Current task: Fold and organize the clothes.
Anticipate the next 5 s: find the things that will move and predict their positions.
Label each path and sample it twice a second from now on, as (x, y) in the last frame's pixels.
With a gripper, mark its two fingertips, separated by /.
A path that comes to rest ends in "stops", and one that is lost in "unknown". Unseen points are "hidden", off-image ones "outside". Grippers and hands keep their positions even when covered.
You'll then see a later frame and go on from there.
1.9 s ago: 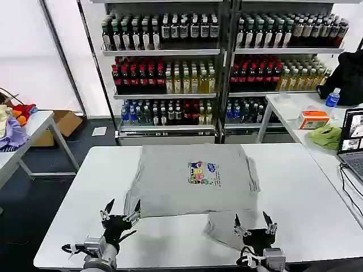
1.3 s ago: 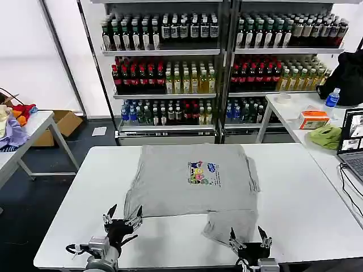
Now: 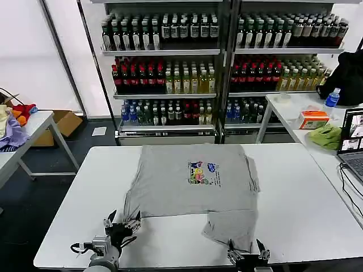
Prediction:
gray printed shirt: (196, 184) (196, 184) (196, 184) (196, 183) (196, 181) (195, 175) (194, 169) stops
robot's left gripper: (120, 210)/(140, 211) (132, 214)/(132, 214) (134, 213)/(134, 213) (134, 209)/(134, 209) (137, 196)/(137, 196) (136, 182)/(137, 182) (138, 173)/(138, 173) (128, 172)/(146, 172) (129, 171)/(147, 170) (126, 177)/(144, 177) (125, 180)/(143, 180)
robot's right gripper: (231, 238)/(253, 237) (241, 239)/(241, 239) (240, 235)/(240, 235) (244, 219)/(244, 219) (250, 201)/(250, 201) (252, 178)/(252, 178) (243, 160)/(243, 160) (227, 161)/(245, 159) (226, 158)/(245, 158) (239, 170)/(258, 171) (251, 177)/(271, 179)

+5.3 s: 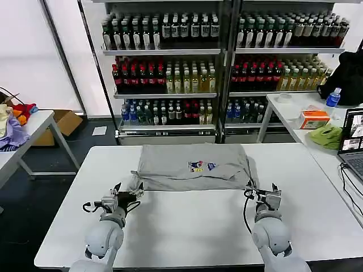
gray printed shirt: (195, 168) (195, 168) (195, 168) (195, 168) (196, 170) (198, 180) (201, 195) (201, 206) stops
robot's left gripper: (125, 182)/(143, 182) (125, 181)/(143, 181) (135, 183)/(136, 183) (138, 186)/(138, 186) (136, 187)/(136, 187) (134, 199)/(134, 199) (126, 225)/(127, 225) (113, 236)/(136, 236) (107, 227)/(130, 226) (110, 217)/(132, 216) (114, 209)/(136, 210)
robot's right gripper: (249, 179)/(269, 182) (247, 179)/(266, 181) (254, 185)/(254, 185) (253, 189)/(253, 189) (256, 190)/(256, 190) (268, 202)/(268, 202) (268, 227)/(276, 228) (262, 231)/(286, 233) (252, 224)/(275, 224) (245, 212)/(266, 211) (238, 188)/(258, 188)

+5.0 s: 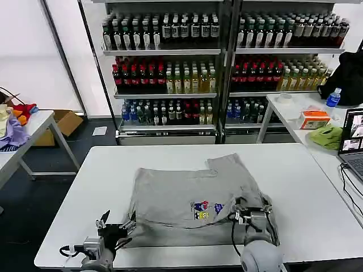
robot's left gripper: (114, 209)/(136, 210) (122, 189)/(142, 191) (129, 173)/(147, 176) (134, 167)/(151, 169) (135, 166)/(152, 168) (146, 171)/(146, 171) (148, 173)/(149, 173) (148, 172)/(148, 172) (148, 167)/(148, 167) (144, 171)/(144, 171) (142, 182)/(142, 182)
robot's right gripper: (238, 188)/(258, 188) (235, 163)/(253, 165) (233, 148)/(250, 150) (230, 150)/(246, 151) (226, 154)/(242, 155) (233, 159)/(233, 159) (234, 162)/(234, 162) (235, 161)/(235, 161) (236, 152)/(236, 152) (240, 157)/(240, 157) (247, 179)/(247, 179)

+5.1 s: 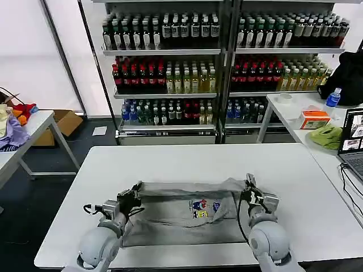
gray printed shirt: (199, 214) (199, 219) (200, 220) (200, 220) (200, 220) (200, 220) (200, 220) (192, 219) (150, 213) (115, 209) (123, 210)
robot's left gripper: (142, 184)/(142, 184) (142, 196)/(142, 196) (141, 206)/(141, 206) (133, 201)/(152, 205) (127, 200)/(147, 201) (129, 208)/(144, 208) (135, 215)/(136, 215) (133, 214)/(133, 214) (83, 194)/(83, 194) (45, 176)/(45, 176) (91, 187)/(92, 187)
robot's right gripper: (249, 183)/(249, 183) (252, 200)/(252, 200) (255, 208)/(255, 208) (249, 212)/(270, 215) (262, 195)/(284, 198) (264, 187)/(287, 190) (265, 184)/(288, 188) (265, 181)/(288, 184) (259, 180)/(283, 183) (259, 181)/(283, 184) (263, 184)/(286, 188)

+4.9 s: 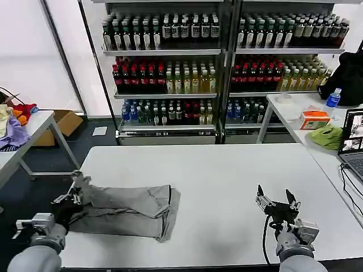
gray printed shirt: (121, 210) (132, 211) (136, 210) (138, 210) (138, 211) (138, 211) (138, 211) (138, 211) (139, 211) (140, 211) (134, 209)
robot's left gripper: (82, 185)/(82, 185) (127, 191)/(127, 191) (152, 191)/(152, 191) (153, 195)/(172, 198) (167, 199)/(185, 199) (148, 178)/(164, 173) (111, 185)/(130, 182) (106, 190)/(125, 188) (105, 199)/(124, 197) (118, 204)/(118, 204) (120, 205)/(120, 205)
robot's right gripper: (261, 183)/(285, 187) (265, 188)/(289, 192) (268, 191)/(292, 196) (267, 192)/(291, 197) (265, 190)/(289, 194) (260, 188)/(283, 192) (252, 186)/(275, 189) (253, 187)/(276, 190) (251, 187)/(274, 189) (249, 185)/(271, 188) (246, 186)/(269, 188)

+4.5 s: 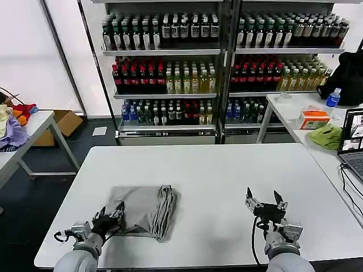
gray printed shirt: (140, 211) (134, 209) (105, 202) (92, 195) (114, 196) (144, 201) (154, 206) (156, 206) (158, 206) stops
robot's left gripper: (118, 204)/(118, 204) (120, 205)/(120, 205) (84, 189)/(84, 189) (66, 178)/(66, 178) (116, 175)/(116, 175) (152, 185)/(172, 187) (171, 185)/(191, 185) (142, 181)/(162, 179) (123, 185)/(143, 182) (113, 191)/(134, 187) (107, 193)/(128, 189)
robot's right gripper: (249, 185)/(271, 188) (246, 186)/(269, 188) (246, 186)/(268, 189) (248, 188)/(270, 191) (257, 189)/(280, 193) (258, 193)/(281, 197) (242, 192)/(264, 194) (208, 187)/(228, 190) (183, 189)/(200, 193) (185, 195)/(185, 195) (185, 198)/(185, 198)

